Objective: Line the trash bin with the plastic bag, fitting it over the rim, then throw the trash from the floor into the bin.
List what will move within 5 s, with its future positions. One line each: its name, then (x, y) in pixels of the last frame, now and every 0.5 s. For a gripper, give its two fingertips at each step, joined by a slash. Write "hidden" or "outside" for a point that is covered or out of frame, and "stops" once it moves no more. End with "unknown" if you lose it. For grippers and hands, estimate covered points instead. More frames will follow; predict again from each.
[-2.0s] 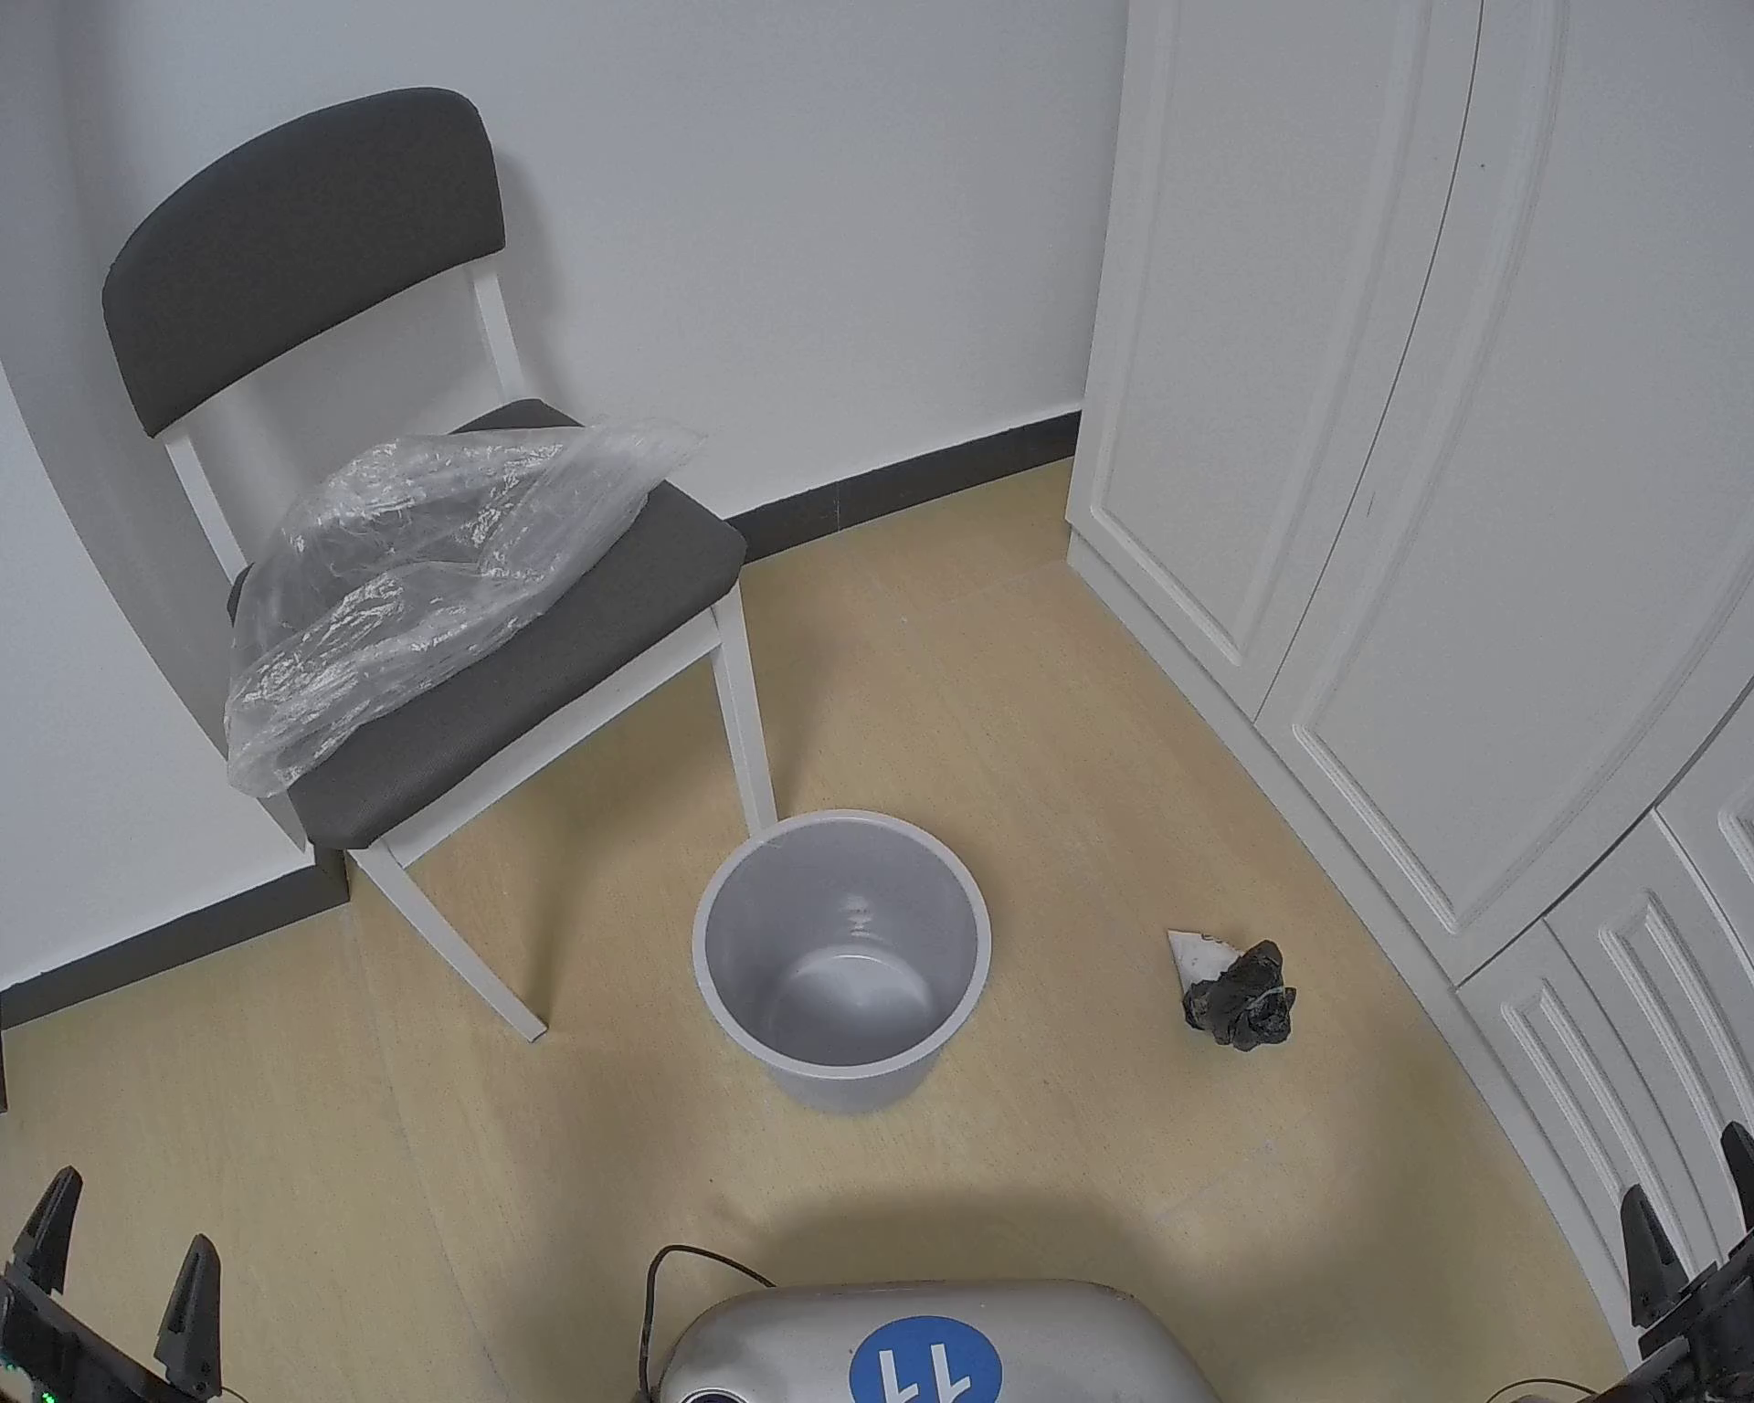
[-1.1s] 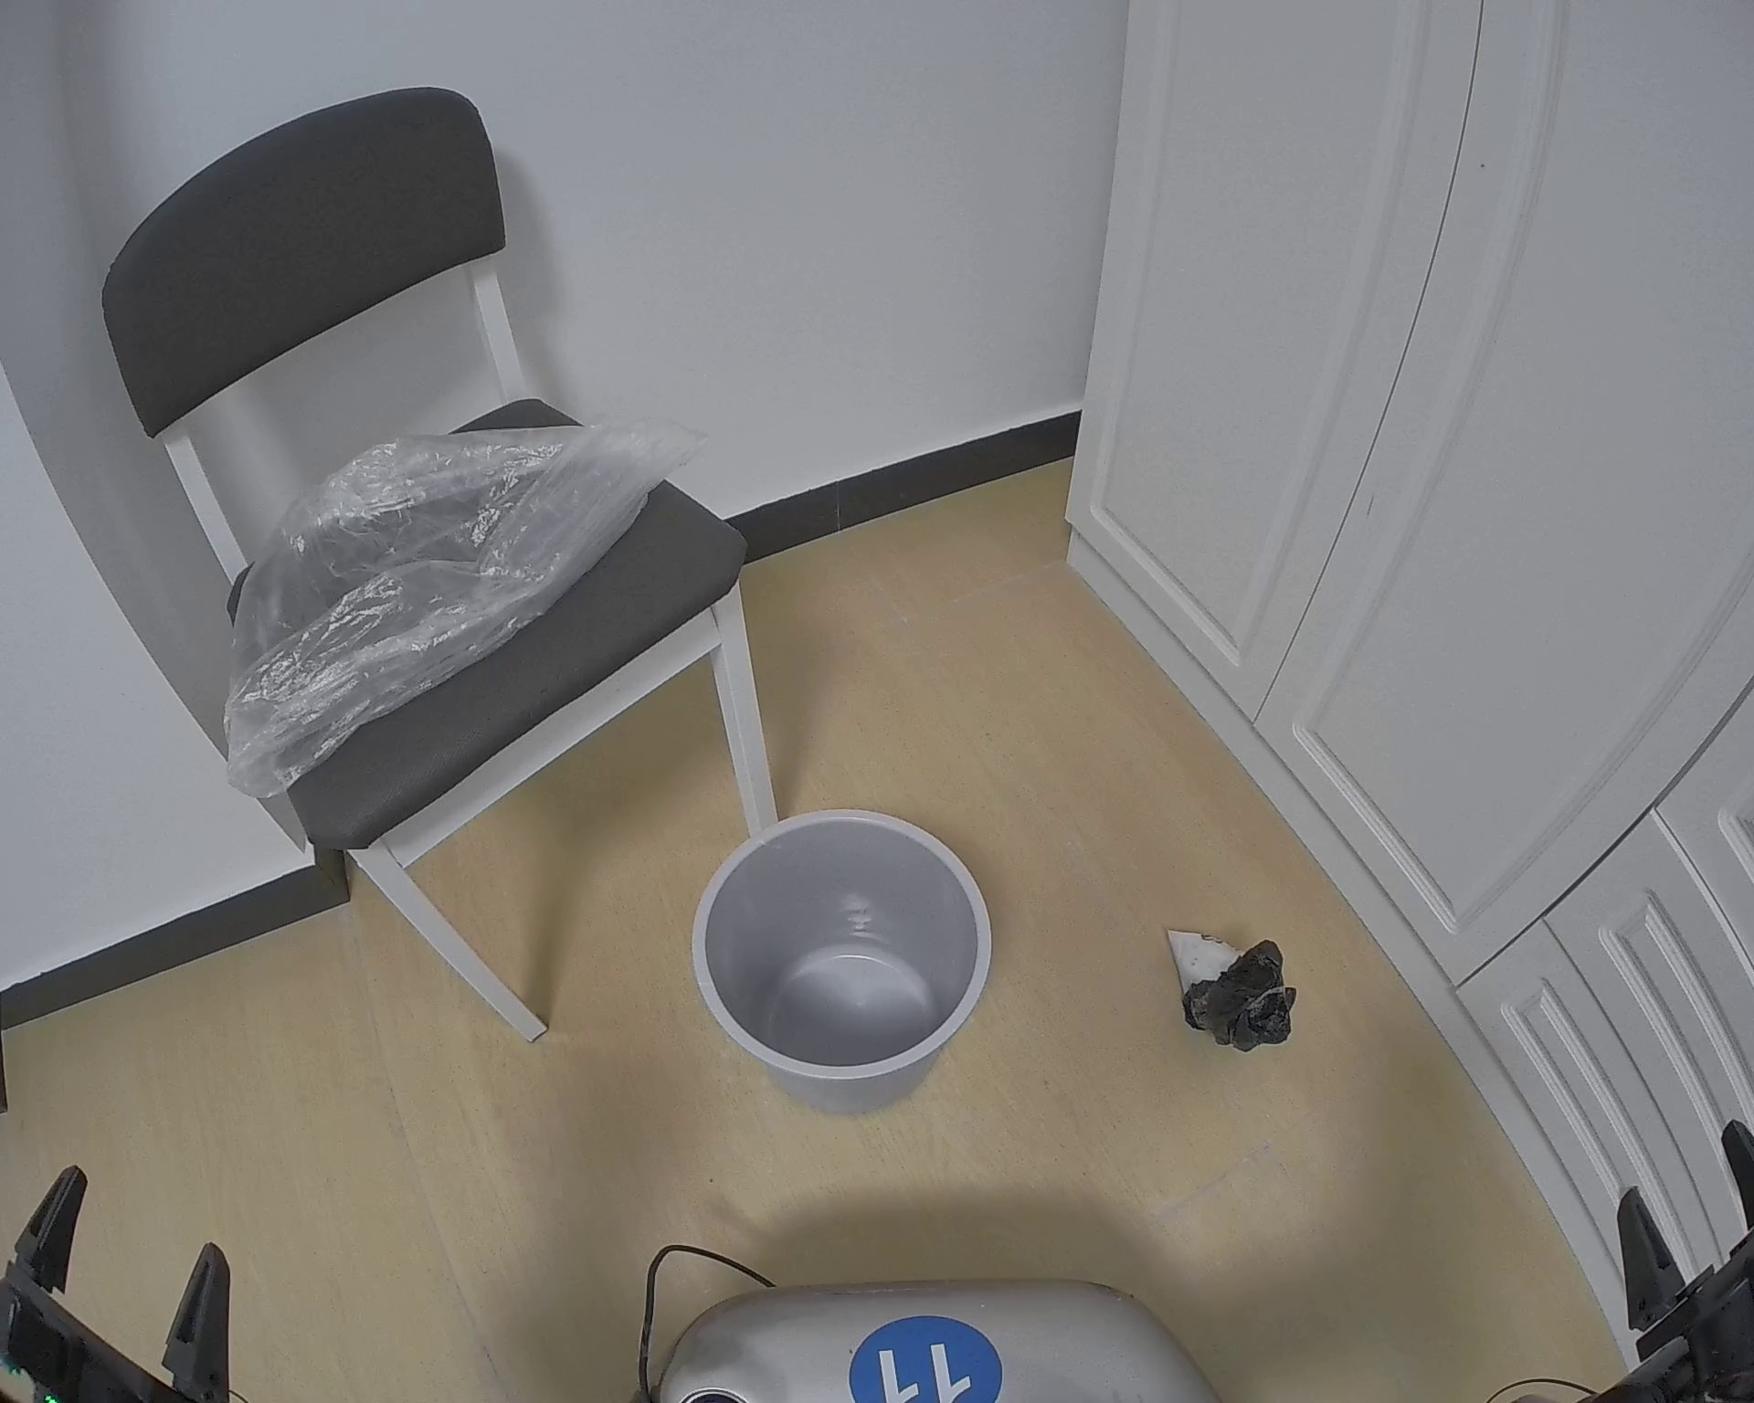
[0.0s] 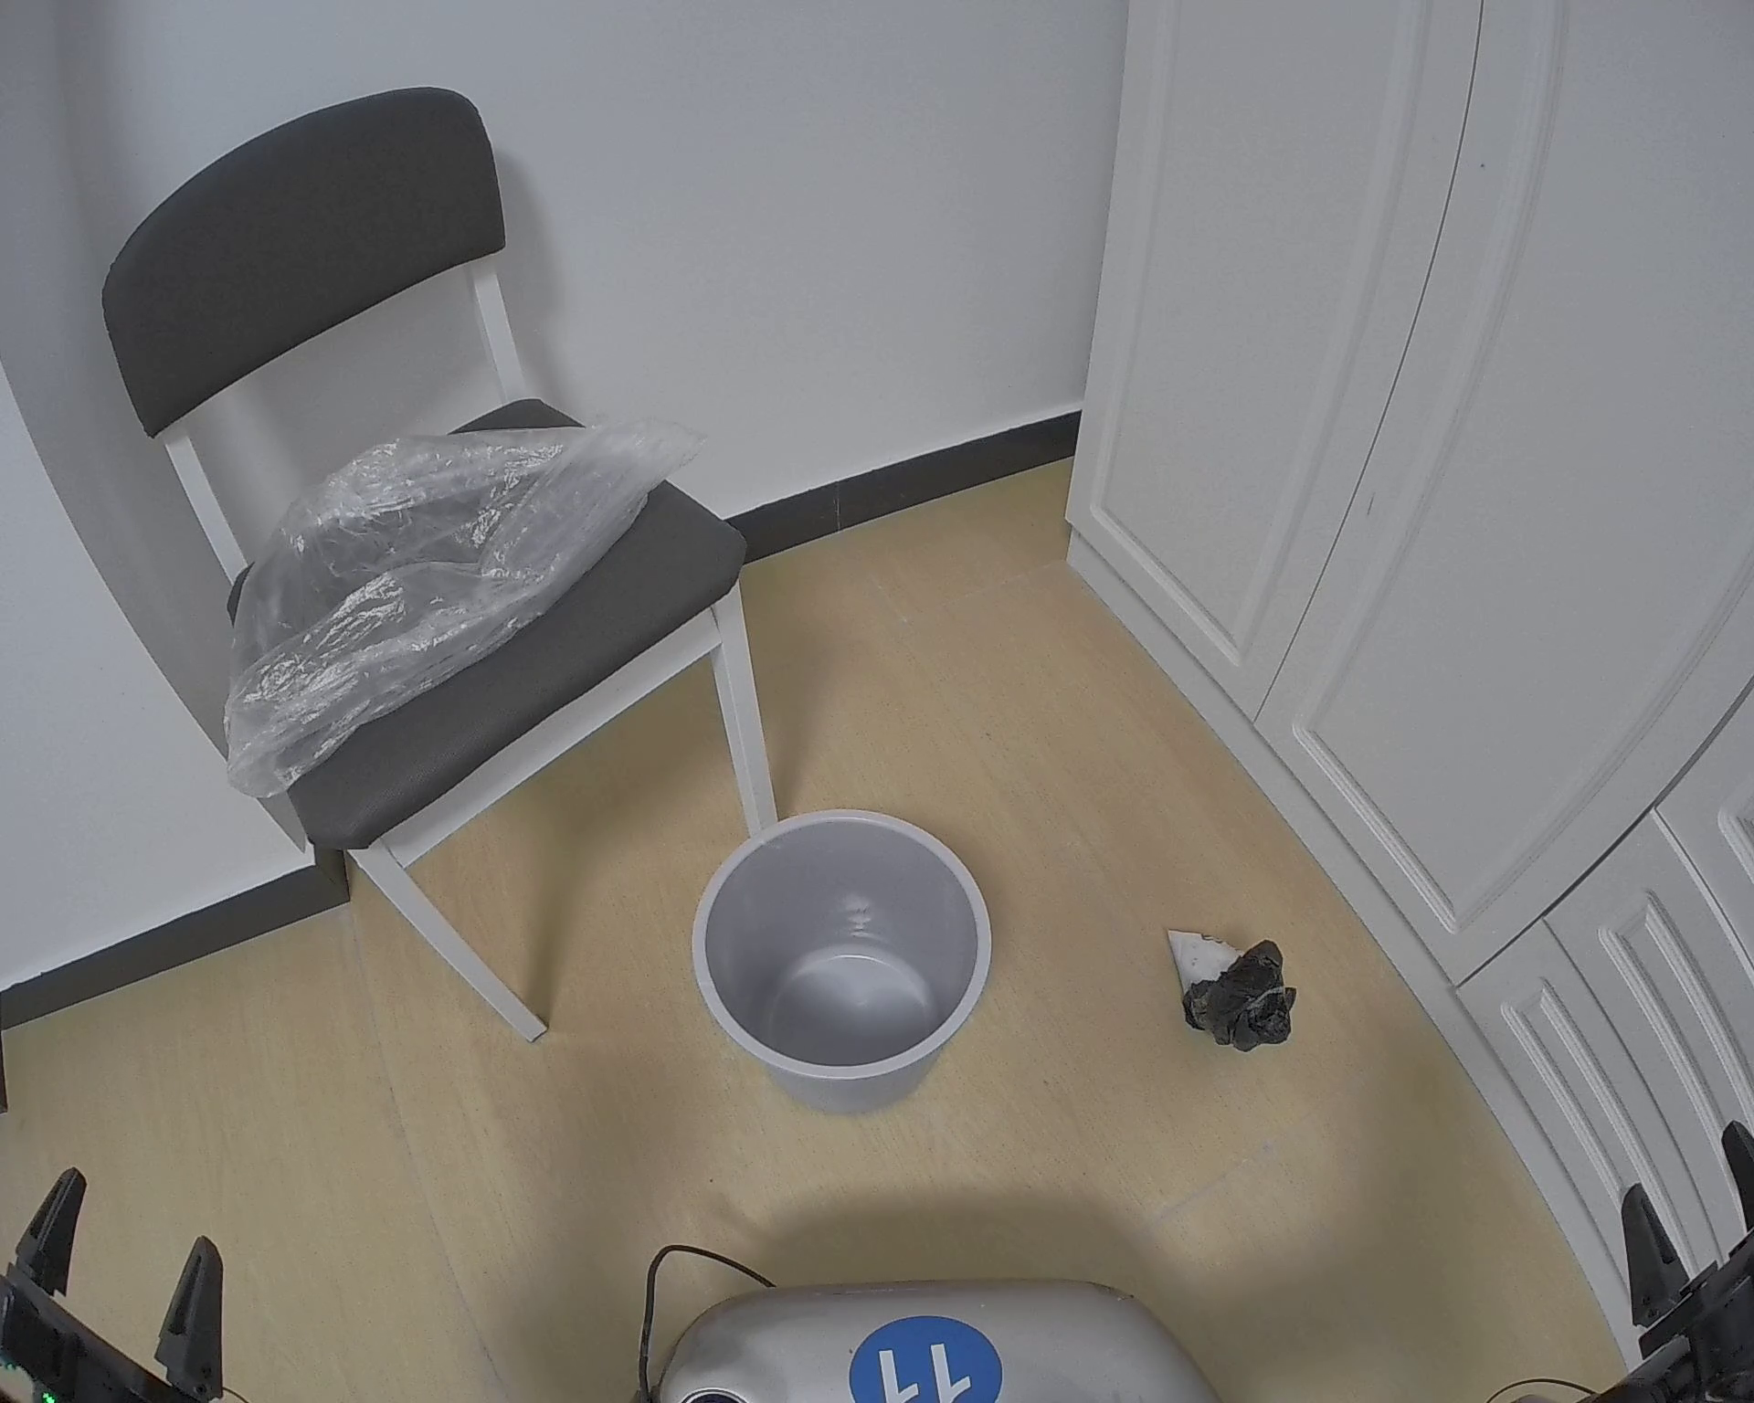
robot's left gripper: (80, 1177)/(205, 1241) (36, 1114)/(157, 1215) (60, 1131)/(187, 1242) (44, 1022)/(179, 1141) (88, 834)/(230, 922) (147, 783)/(281, 868) (177, 757)/(299, 830) (167, 737)/(281, 792) (149, 651)/(259, 691) (137, 685)/(246, 729) (170, 706)/(277, 748)
robot's right gripper: (1636, 1190)/(1728, 1131) (1637, 1189)/(1730, 1128) (1673, 1171)/outside outside (1694, 640)/outside (1678, 589)/(1750, 643) (1678, 586)/(1750, 640) (1684, 575)/outside stops

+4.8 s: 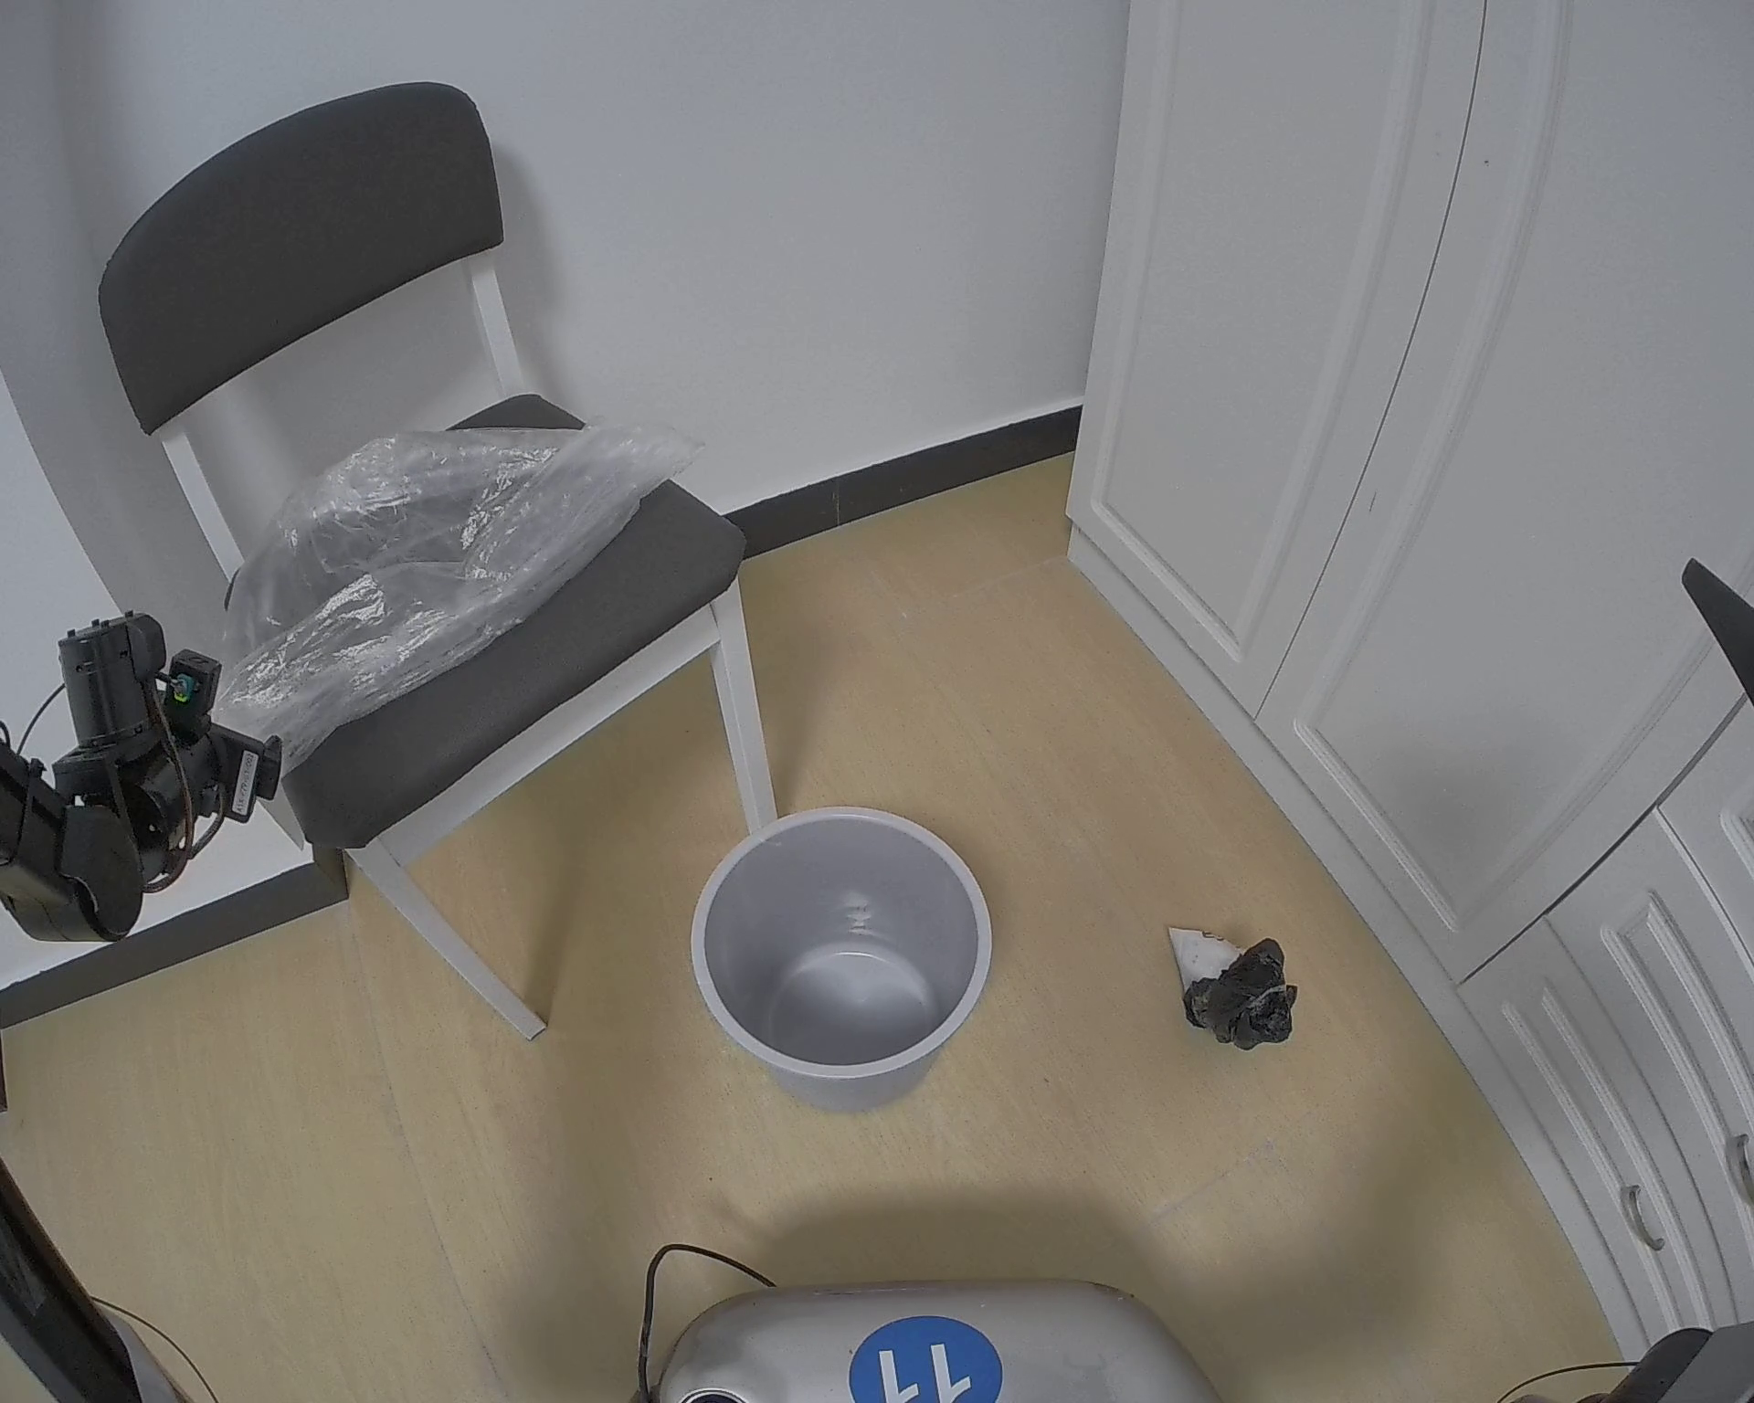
robot's left gripper: (163, 704)/(269, 745) (159, 677)/(268, 720) (163, 716)/(272, 762) (176, 704)/(282, 747) (155, 623)/(262, 657) (171, 623)/(279, 655) (196, 656)/(303, 689) (214, 656)/(322, 689) (210, 651)/(318, 683) (246, 656)/(286, 668) (289, 669)/(295, 670)

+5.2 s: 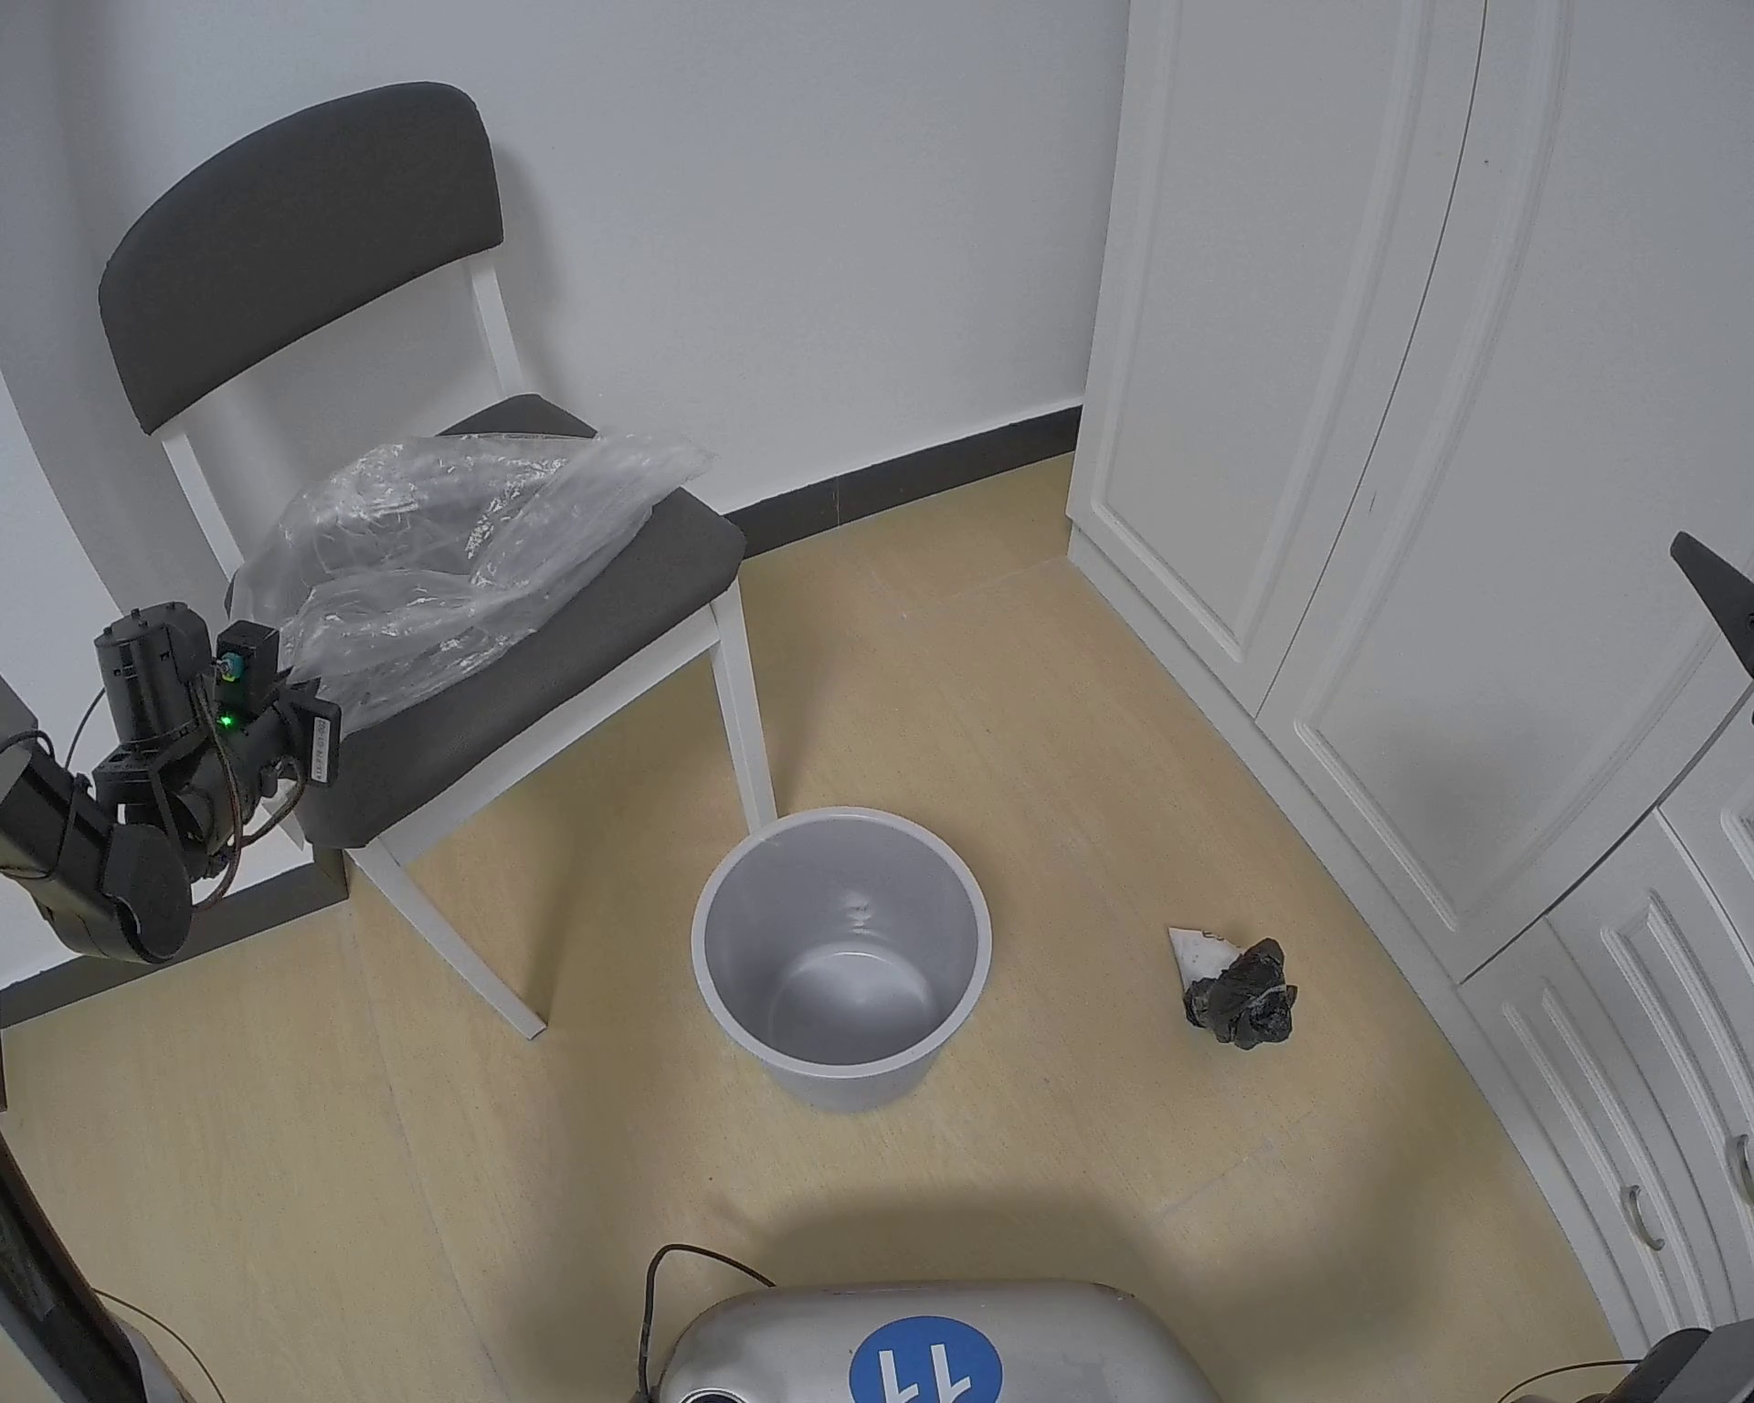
clear plastic bag: (447, 570) (471, 594) (512, 625) (595, 645) (667, 670) (703, 751) (734, 813) (776, 800) (833, 766) (788, 788) (757, 800)
robot's left gripper: (306, 675)/(312, 677) (333, 663)/(340, 663) (408, 634)/(415, 632) (480, 580)/(488, 579) (531, 529)/(541, 528) (556, 486)/(568, 485) (591, 456)/(604, 454) (590, 448)/(602, 446) (613, 454)/(626, 451) (635, 459)/(648, 457) (625, 445)/(638, 443)
robot's right gripper: (1680, 543)/(1744, 621) (1618, 617)/(1700, 670) (1509, 675)/(1606, 717) (1286, 768)/(1396, 811) (1121, 835)/(1234, 887) (997, 963)/(1101, 1012) (957, 1063)/(1069, 1096) (1047, 961)/(1141, 1013) (1108, 894)/(1192, 956) (1022, 974)/(1112, 1030) (953, 1000)/(1048, 1052)

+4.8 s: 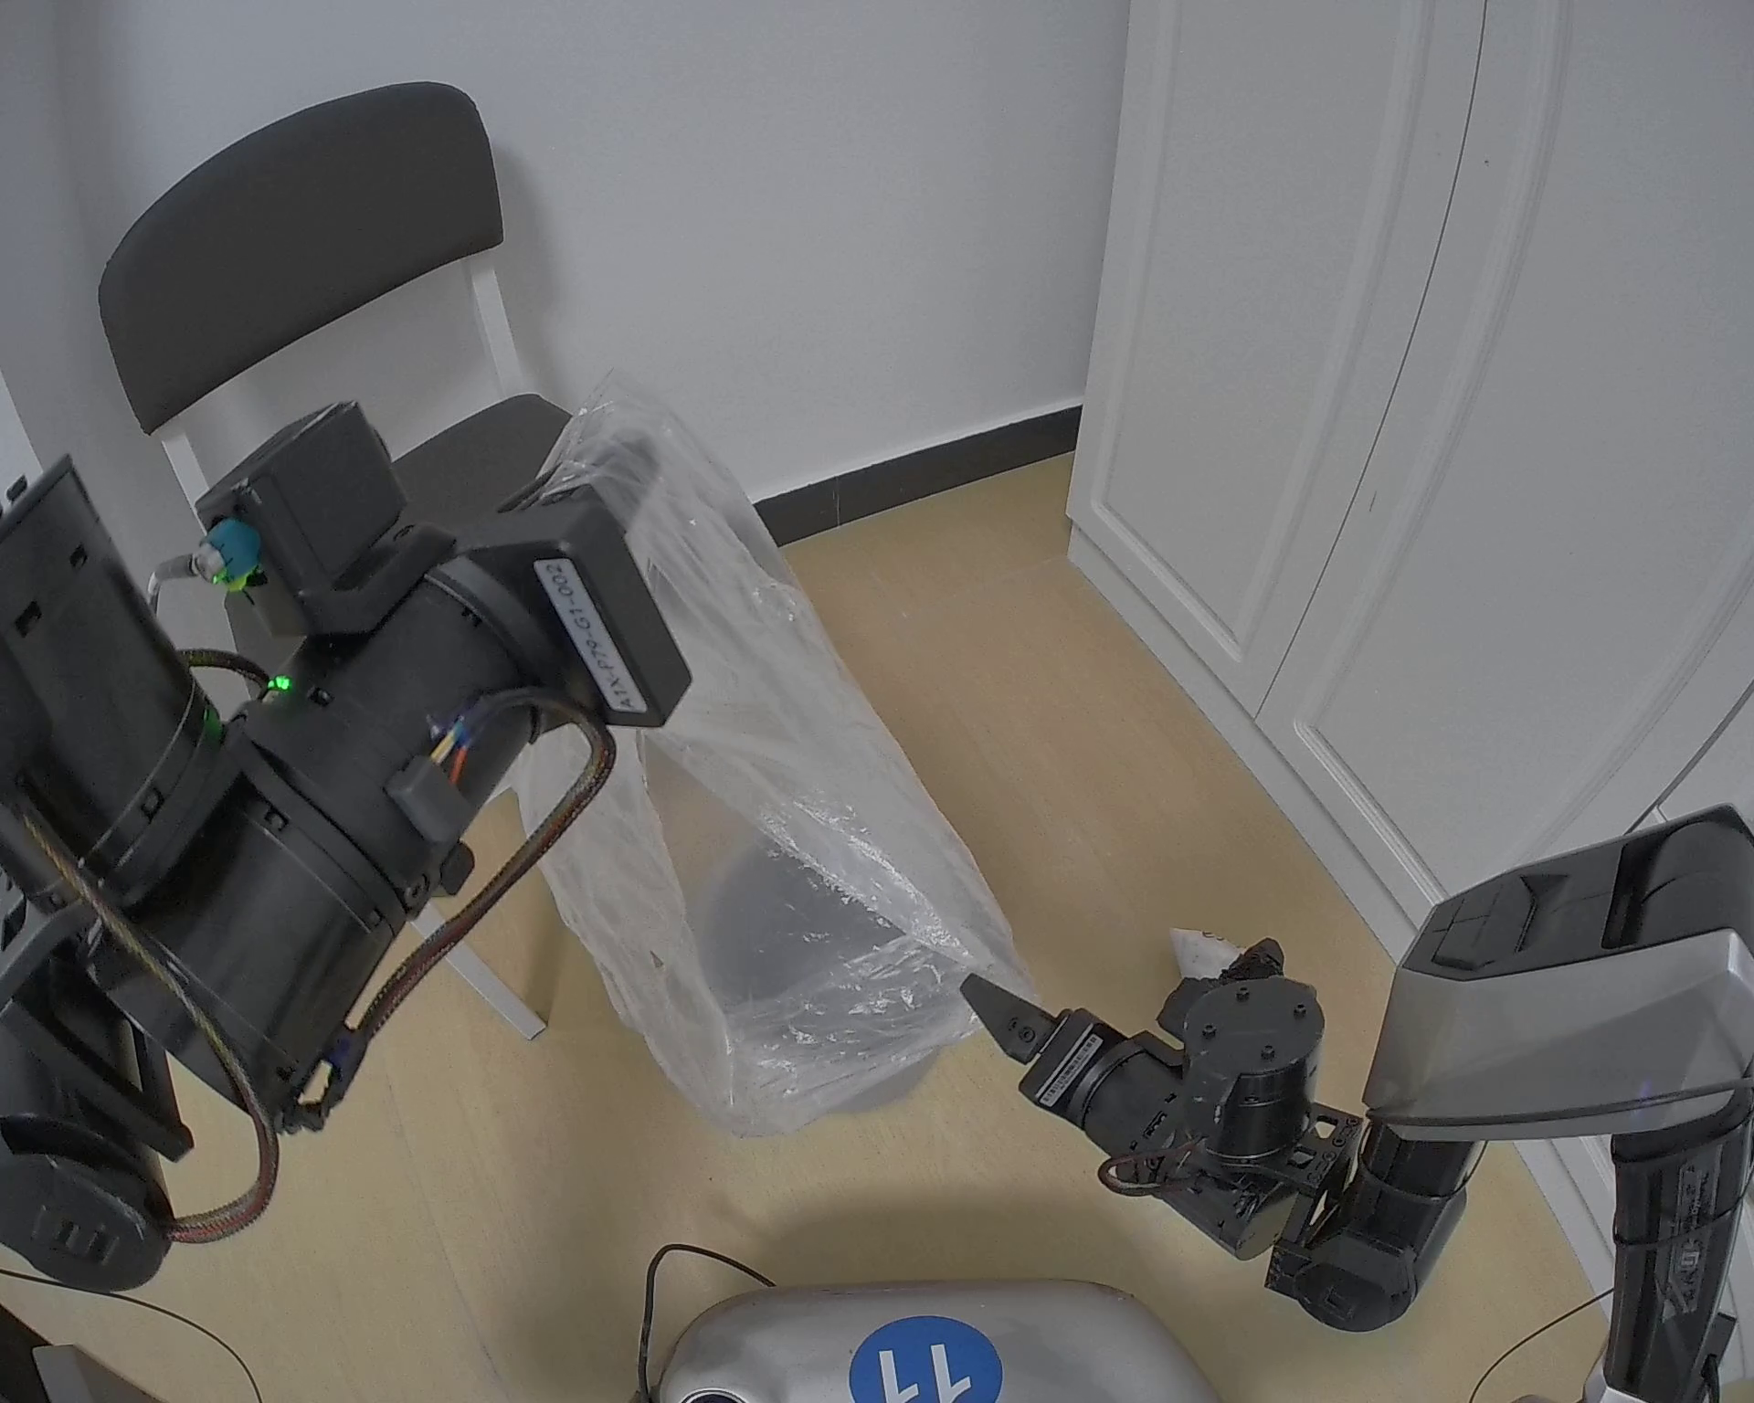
clear plastic bag: (759, 797) (754, 804) (751, 797) (761, 797) (775, 794) (808, 787) (864, 805) (921, 869) (943, 931) (913, 948) (896, 943)
robot's left gripper: (629, 450)/(643, 448) (621, 439)/(634, 436) (625, 438)/(638, 435) (631, 440)/(645, 437) (634, 440)/(648, 437) (632, 452)/(646, 450) (616, 554)/(629, 553) (597, 668)/(609, 670) (569, 826)/(579, 831) (501, 860)/(509, 865) (466, 848)/(474, 852)
robot's right gripper: (970, 985)/(1063, 1040) (928, 1031)/(1027, 1078) (903, 1032)/(1005, 1080) (907, 1002)/(1006, 1053) (934, 980)/(1013, 1021) (984, 982)/(989, 985) (1083, 931)/(1089, 932) (1181, 900)/(1188, 900) (1294, 880)/(1301, 875) (1333, 898)/(1340, 894) (1338, 910)/(1344, 905)

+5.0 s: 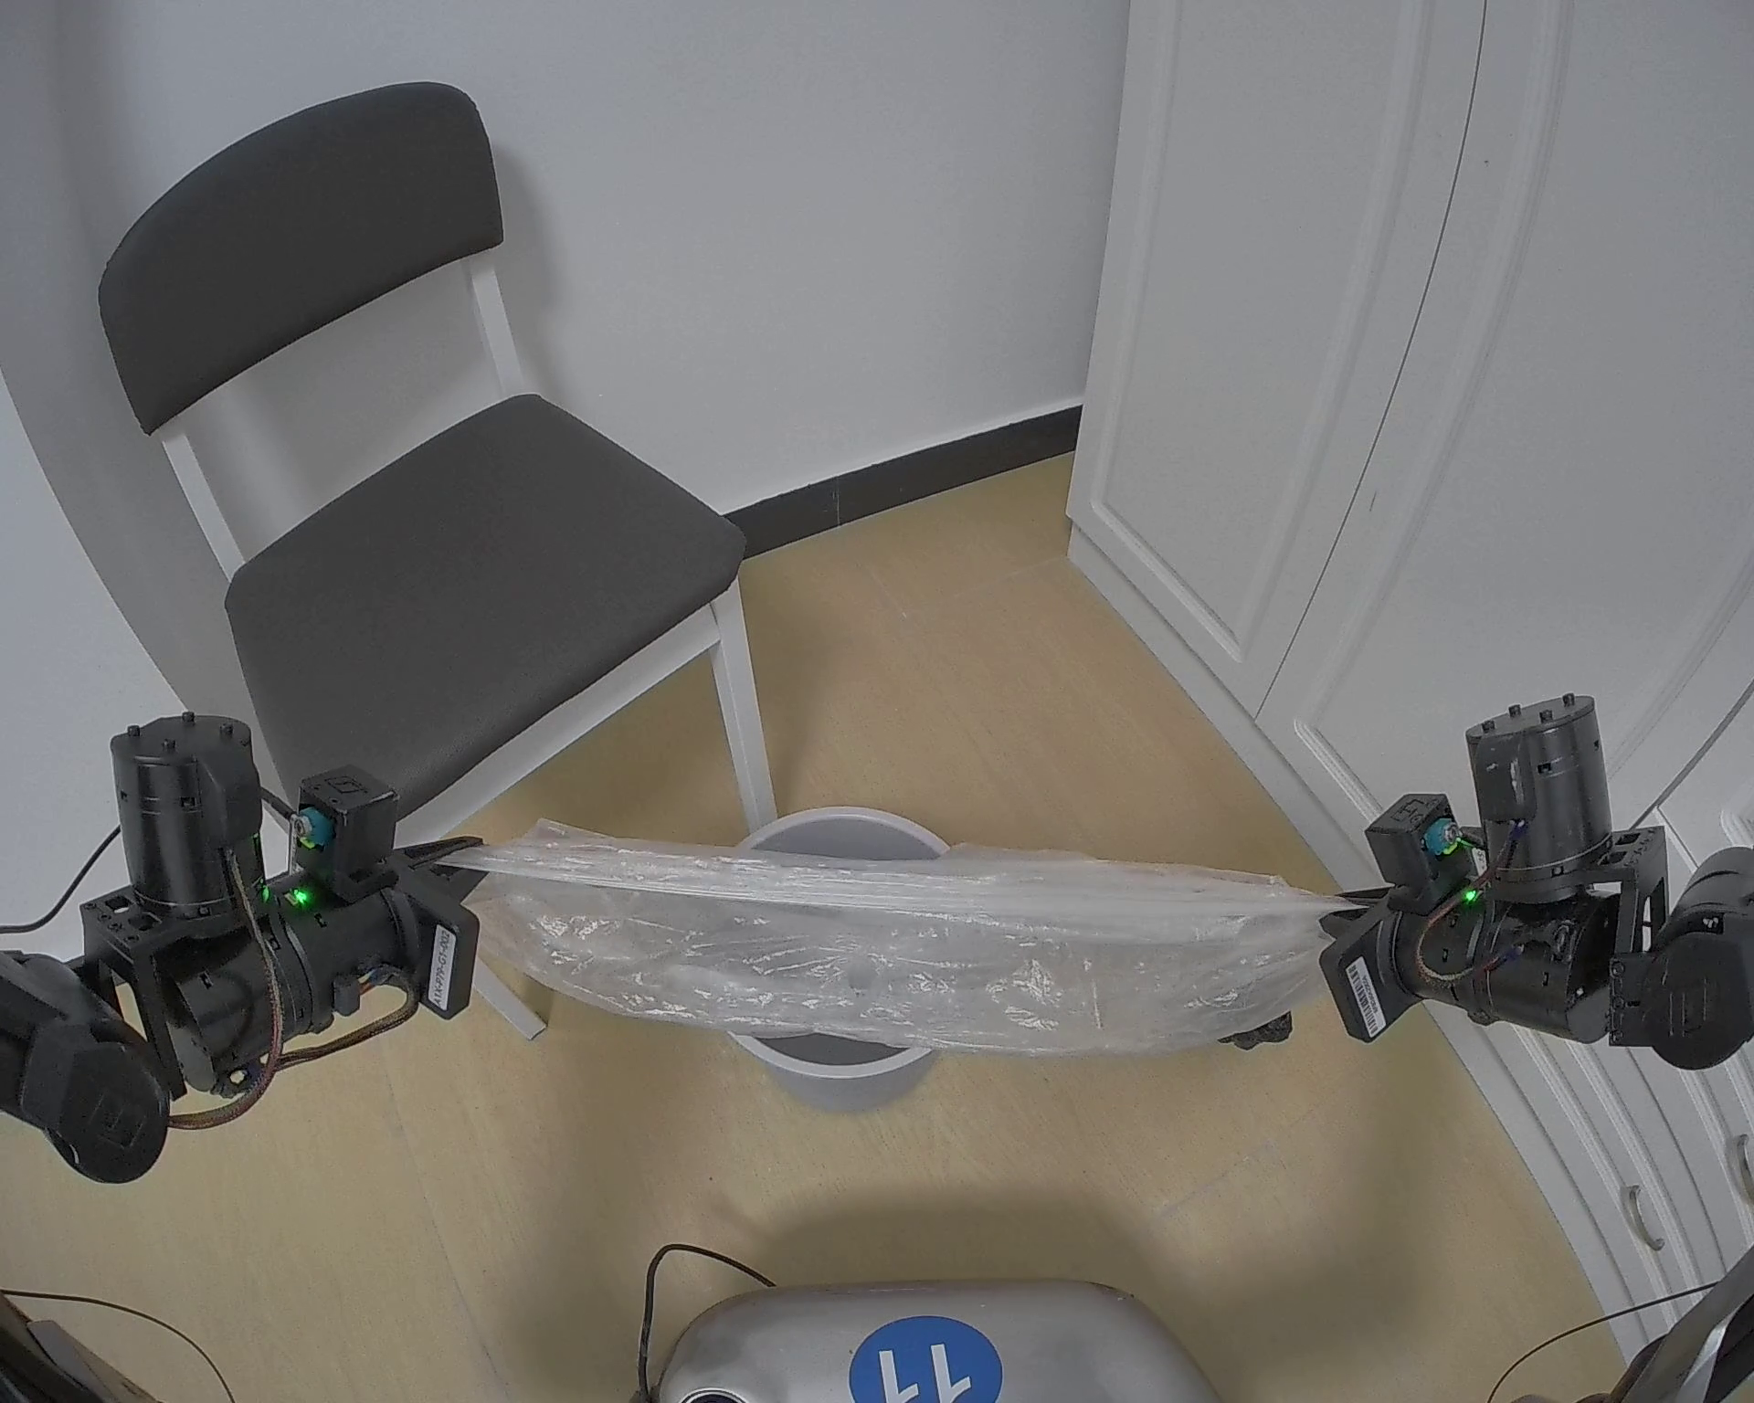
clear plastic bag: (896, 943) (891, 929) (898, 936) (904, 943) (908, 895) (904, 900) (896, 890) (880, 879) (890, 869) (897, 873) (889, 898)
robot's left gripper: (466, 848)/(474, 852) (450, 840)/(457, 844) (433, 830)/(440, 834) (422, 824)/(429, 828) (516, 798)/(523, 802) (655, 840)/(663, 845) (789, 853)/(798, 857) (832, 833)/(841, 836) (807, 799)/(815, 800) (761, 813)/(768, 813) (684, 873)/(690, 873)
robot's right gripper: (1338, 910)/(1344, 905) (1356, 926)/(1362, 921) (1383, 919)/(1388, 913) (1406, 908)/(1411, 903) (1348, 796)/(1354, 791) (1233, 822)/(1240, 817) (1132, 810)/(1139, 805) (1051, 838)/(1058, 834) (1070, 805)/(1077, 802) (1079, 808)/(1085, 805) (1149, 850)/(1155, 848)

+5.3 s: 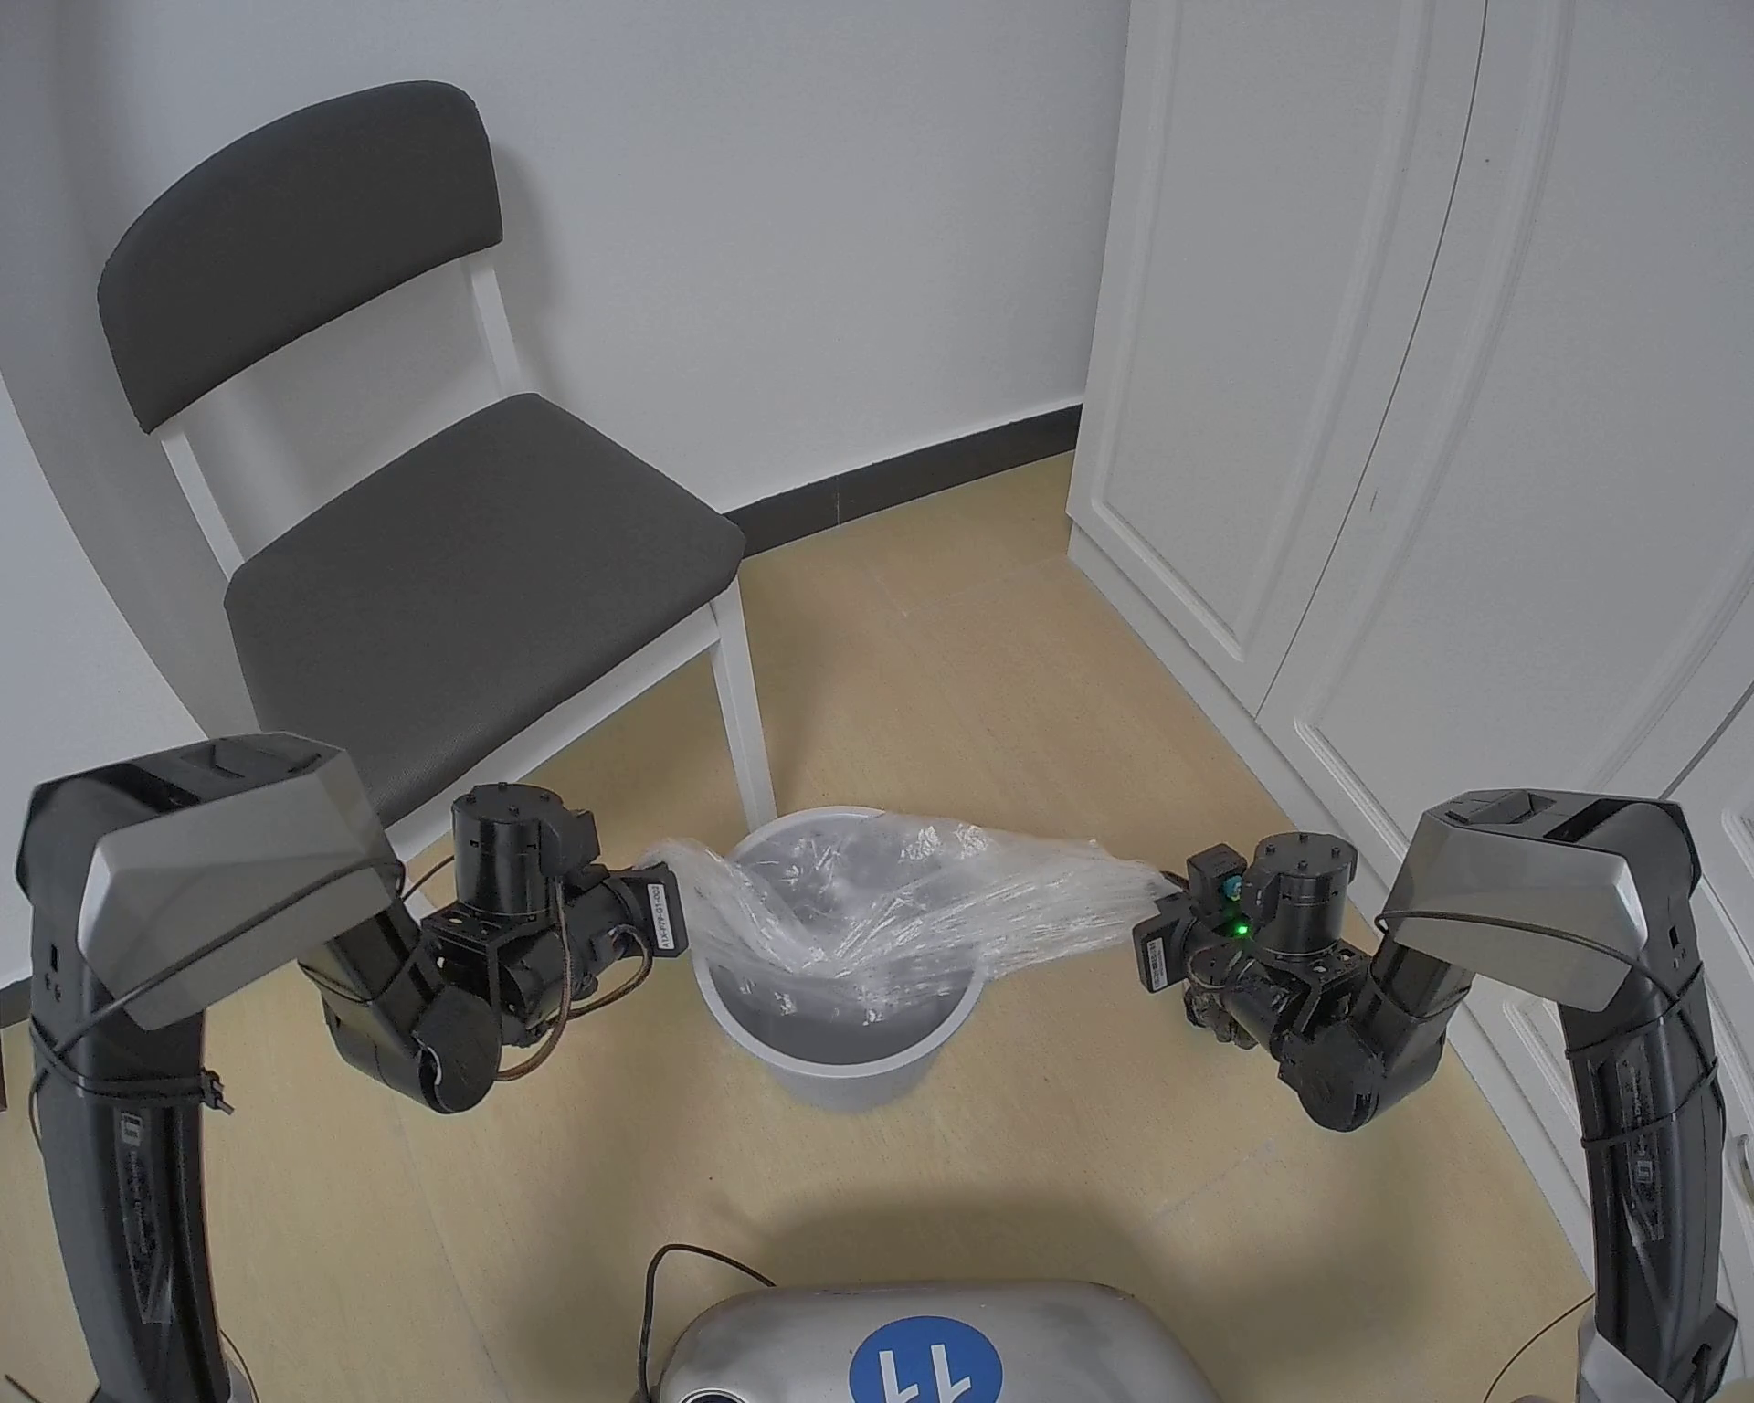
clear plastic bag: (882, 913) (852, 937) (852, 932) (852, 929) (863, 943) (866, 954) (869, 965) (874, 945) (877, 976) (879, 992) (881, 1009)
robot's left gripper: (655, 870)/(661, 870) (669, 878)/(676, 878) (687, 859)/(694, 859) (620, 861)/(627, 861) (547, 912)/(554, 914) (542, 930)/(549, 932) (557, 943)/(563, 946) (580, 903)/(587, 905) (572, 992)/(578, 994) (556, 991)/(562, 994) (560, 1043)/(566, 1046)
robot's right gripper: (1155, 882)/(1160, 879) (1067, 897)/(1073, 896) (1037, 846)/(1043, 847) (1073, 870)/(1079, 870) (1170, 933)/(1175, 931) (1188, 957)/(1194, 955) (1170, 951)/(1175, 948) (1155, 900)/(1161, 898) (1189, 966)/(1194, 963) (1213, 985)/(1218, 981) (1215, 1030)/(1220, 1026)

